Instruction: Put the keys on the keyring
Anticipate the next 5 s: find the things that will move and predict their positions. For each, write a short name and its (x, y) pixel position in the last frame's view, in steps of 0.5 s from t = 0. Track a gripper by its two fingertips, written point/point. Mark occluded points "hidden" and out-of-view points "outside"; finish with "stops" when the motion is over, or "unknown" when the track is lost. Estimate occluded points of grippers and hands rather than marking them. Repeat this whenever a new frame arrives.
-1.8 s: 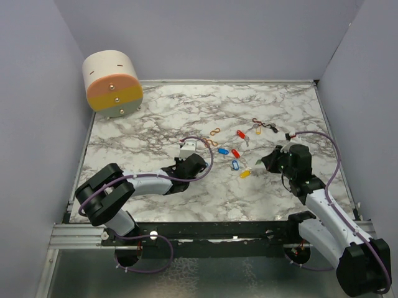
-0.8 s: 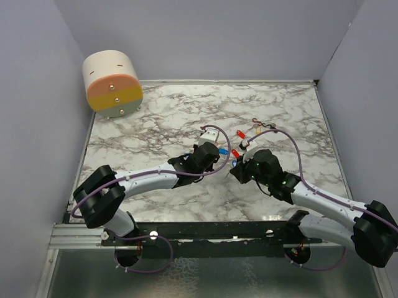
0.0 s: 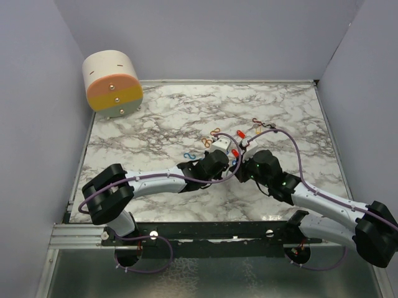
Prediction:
robot's left gripper: (220, 166)/(221, 167) (224, 165)/(225, 166) (225, 165)/(226, 166) (226, 165)/(227, 166) (226, 165)/(227, 165) (227, 164)/(228, 164) (226, 164)/(227, 164) (223, 161)/(229, 163) (216, 155)/(226, 158) (209, 153)/(222, 156) (193, 154)/(214, 158)
robot's right gripper: (230, 168)/(230, 168) (229, 168)/(230, 168) (229, 168)/(230, 168) (229, 168)/(230, 168) (229, 169)/(229, 168) (228, 169)/(229, 169) (228, 171)/(229, 170) (229, 171)/(229, 170) (231, 170)/(231, 170) (233, 168)/(233, 167) (252, 138)/(252, 138)

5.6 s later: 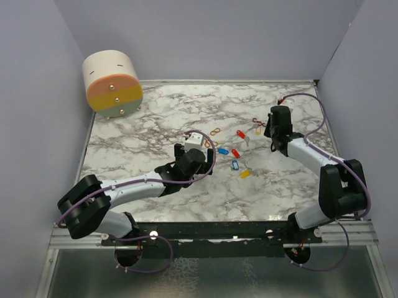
robot's left gripper: (189, 157)/(211, 160) (189, 156)/(211, 160) (190, 155)/(211, 159) (190, 155)/(211, 159) (189, 155)/(210, 159) (188, 155)/(209, 159) (186, 154)/(207, 156) (191, 157)/(210, 158) (197, 163)/(216, 165) stops
robot's right gripper: (269, 128)/(270, 128) (252, 121)/(261, 122) (241, 134)/(249, 135) (240, 133)/(248, 133) (242, 134)/(245, 135) (244, 134)/(244, 134) (247, 131)/(247, 131) (245, 129)/(245, 129) stops

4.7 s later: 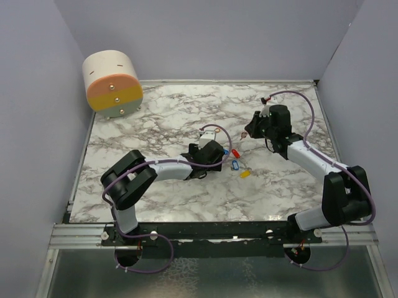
red-tagged key: (243, 136) (244, 136) (243, 136) (244, 136) (244, 136) (240, 137) (233, 142) hidden (224, 146) stops
robot's left gripper: (199, 161)/(217, 163) (200, 162)/(218, 164) (204, 160)/(221, 163) (204, 162)/(216, 164) (205, 162)/(211, 163) (208, 163)/(209, 163) (212, 153)/(212, 153) (211, 145)/(211, 145) (218, 140)/(218, 140) (219, 140)/(219, 140) (219, 136)/(220, 136)
robot's right gripper: (245, 128)/(246, 128) (245, 128)/(246, 128) (245, 128)/(246, 128) (246, 128)/(246, 128) (246, 128)/(246, 128) (245, 128)/(245, 128) (232, 135)/(232, 135) (225, 138)/(226, 138) (223, 139)/(223, 139) stops

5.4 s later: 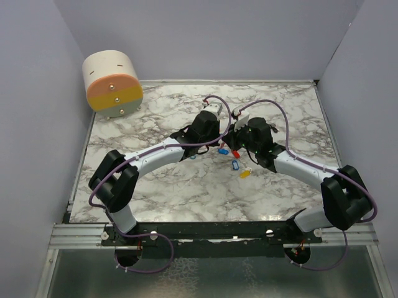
red-tagged key: (223, 145) (223, 144) (223, 143) (223, 143) (223, 143) (223, 142) (226, 143) (229, 143) (236, 142) (260, 141) hidden
robot's left gripper: (219, 137)/(220, 137) (220, 138)/(221, 138) (221, 139)/(221, 139) (221, 139)/(222, 139) (222, 138)/(222, 138) (222, 138)/(222, 138) (222, 138)/(222, 138) (216, 135)/(226, 138) (198, 138)/(218, 140) (192, 143)/(212, 145) (190, 147)/(209, 148)
robot's right gripper: (222, 138)/(222, 138) (222, 138)/(223, 138) (223, 137)/(223, 137) (223, 137)/(223, 136) (223, 135)/(224, 135) (224, 134)/(225, 134) (225, 134)/(226, 134) (227, 134)/(228, 134) (238, 131)/(238, 131) (258, 129)/(264, 130) (232, 138)/(239, 137)

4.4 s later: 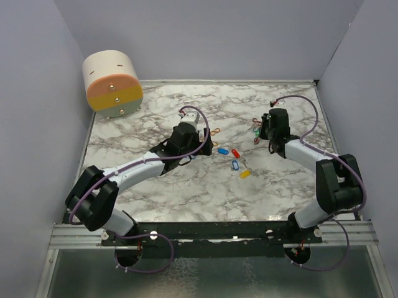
red-tagged key: (257, 140) (264, 143) hidden hidden (266, 143) stops
robot's left gripper: (192, 142)/(212, 144) (190, 146)/(210, 147) (188, 151)/(208, 152) (188, 152)/(207, 154) stops
robot's right gripper: (259, 129)/(262, 129) (240, 133)/(246, 132) (232, 156)/(238, 154) (234, 164)/(240, 162) (233, 167)/(239, 166) (233, 169)/(237, 168) (234, 168)/(234, 168) (231, 166)/(234, 165) (228, 163)/(233, 161) stops

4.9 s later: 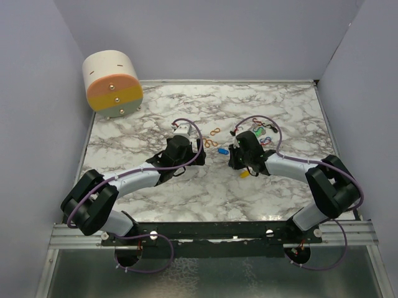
robot's left gripper: (185, 152)/(205, 154) (182, 152)/(202, 154) (178, 159)/(198, 159) (186, 155)/(205, 156) (192, 150)/(211, 151) (194, 149)/(212, 150) (188, 151)/(203, 151) (186, 153)/(197, 154) (189, 153)/(198, 154) (192, 154)/(198, 154) (195, 154)/(195, 154)
robot's right gripper: (229, 163)/(231, 163) (229, 161)/(230, 161) (231, 156)/(231, 156) stops

